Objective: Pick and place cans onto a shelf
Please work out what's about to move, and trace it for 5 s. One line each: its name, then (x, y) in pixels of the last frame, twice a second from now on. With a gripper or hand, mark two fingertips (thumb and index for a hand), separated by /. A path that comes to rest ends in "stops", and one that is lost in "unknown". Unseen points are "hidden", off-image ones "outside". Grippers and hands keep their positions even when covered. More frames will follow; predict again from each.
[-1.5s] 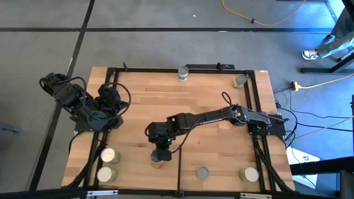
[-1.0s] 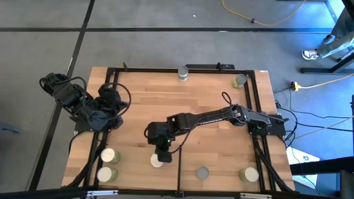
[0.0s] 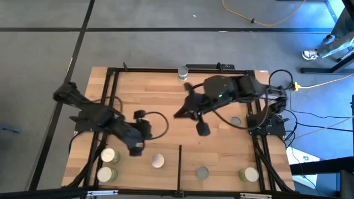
red can with white lid: (158, 161) (157, 161) (156, 160) (155, 161) (148, 165) (141, 169) (137, 171) (137, 171) (137, 171) (136, 171) (134, 173)
robot's left gripper: (153, 136)/(153, 137) (166, 150)/(166, 150) (171, 157)/(171, 158) (164, 159)/(164, 160) (157, 165)/(157, 166) (149, 172)/(150, 173) (144, 155)/(144, 155) (149, 161)/(149, 162) (149, 165)/(149, 166) (147, 167)/(147, 168) (142, 169)/(142, 170)
robot's right gripper: (175, 117)/(174, 115) (187, 97)/(187, 95) (190, 98)/(191, 97) stops

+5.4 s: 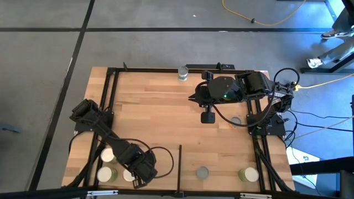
robot's left gripper: (138, 171)/(139, 171) (134, 171)/(134, 172) (145, 159)/(145, 160) (155, 128)/(155, 129) (157, 123)/(157, 123) stops
robot's right gripper: (189, 100)/(189, 98) (189, 100)/(189, 98) (194, 98)/(195, 97) (214, 98)/(214, 97) (238, 126)/(238, 124) (260, 147)/(260, 146) (261, 157)/(261, 156) (258, 159)/(258, 158) (250, 161)/(249, 159) (251, 167)/(250, 165) (251, 169)/(249, 166)

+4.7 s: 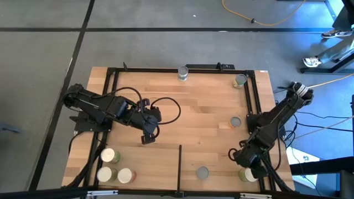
green can with white lid: (248, 175) (248, 175) (248, 175) (248, 175) (248, 175) (242, 170) (228, 157) (213, 144) (195, 134) (178, 123) (171, 120)
robot's left gripper: (157, 123)/(157, 124) (157, 123)/(157, 124) (157, 123)/(157, 124) (158, 123)/(158, 124) (158, 123)/(158, 124) (158, 123)/(159, 124) (158, 124)/(158, 125) (158, 125)/(158, 126) (155, 129)/(155, 129) (148, 131)/(148, 132) (145, 130)/(145, 131)
robot's right gripper: (251, 169)/(250, 166) (251, 169)/(249, 166) (249, 169)/(248, 167) (249, 168)/(248, 166) (249, 168)/(248, 168) (247, 167)/(247, 167) (238, 159)/(238, 159) (217, 137)/(217, 137) (190, 118)/(190, 118) (173, 113)/(173, 113) (172, 115)/(172, 114)

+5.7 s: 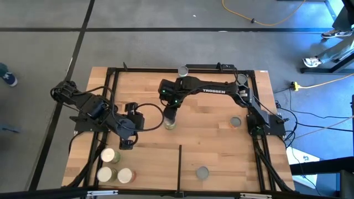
green can with white lid: (170, 123) (170, 123) (170, 123) (170, 123) hidden hidden hidden hidden hidden hidden (149, 132)
robot's left gripper: (143, 130)/(143, 131) (142, 127)/(142, 128) (155, 117)/(154, 118) (162, 121)/(161, 123) (168, 125)/(167, 126) (168, 126)/(167, 127) (168, 125)/(167, 126) (168, 126)/(168, 127) (168, 124)/(168, 125) (165, 123)/(165, 123) (155, 127)/(155, 127)
robot's right gripper: (168, 113)/(169, 112) (179, 110)/(179, 109) (209, 96)/(209, 95) (221, 84)/(221, 82) stops

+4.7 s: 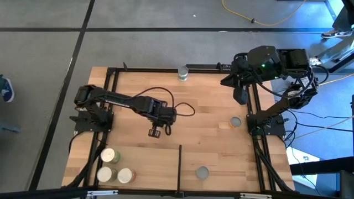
green can with white lid: hidden (149, 132) (133, 149) (130, 154) stops
robot's left gripper: (163, 123)/(163, 123) (148, 131)/(148, 131) (132, 148)/(132, 148) (129, 158)/(129, 158) (129, 160)/(129, 160) (130, 160)/(130, 161) (130, 153)/(131, 154) (134, 119)/(135, 120) (138, 98)/(139, 99) (137, 89)/(138, 89) (134, 77)/(134, 77)
robot's right gripper: (221, 84)/(221, 82) (221, 84)/(221, 82) (221, 84)/(221, 82) (221, 84)/(221, 82) (221, 84)/(221, 82) (221, 84)/(221, 82) (221, 83)/(221, 81) (213, 69)/(214, 68) (196, 63)/(196, 62) (190, 65)/(190, 63) (189, 67)/(189, 67)

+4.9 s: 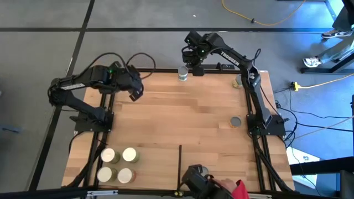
hand on the left: outside outside outside outside outside (149, 184)/(148, 178) (147, 184)/(144, 178) (137, 192)/(138, 185) (134, 195)/(135, 188) (133, 196)/(135, 190) (133, 197)/(134, 191)
hand on the right: (210, 187)/(210, 179) (205, 183)/(207, 174) (204, 179)/(208, 170) (208, 180)/(211, 171) (221, 187)/(223, 179) (231, 193)/(232, 185) (228, 193)/(230, 184) (220, 187)/(223, 178) (217, 185)/(220, 175) (211, 185)/(215, 176) (206, 184)/(211, 175)
robot's left gripper: (134, 78)/(134, 78) (134, 70)/(135, 71) (134, 67)/(135, 68) (138, 66)/(139, 67) (167, 66)/(166, 67) (172, 68)/(172, 68) (169, 65)/(169, 66) (164, 66)/(164, 67) (162, 67)/(162, 68) stops
robot's right gripper: (190, 67)/(190, 67) (189, 69)/(188, 67) (190, 70)/(189, 69) (191, 73)/(190, 72) (197, 65)/(197, 65) (205, 57)/(205, 56) (201, 53)/(201, 52) (191, 53)/(191, 52) (193, 52)/(193, 52) (189, 59)/(189, 57) (186, 66)/(187, 65)

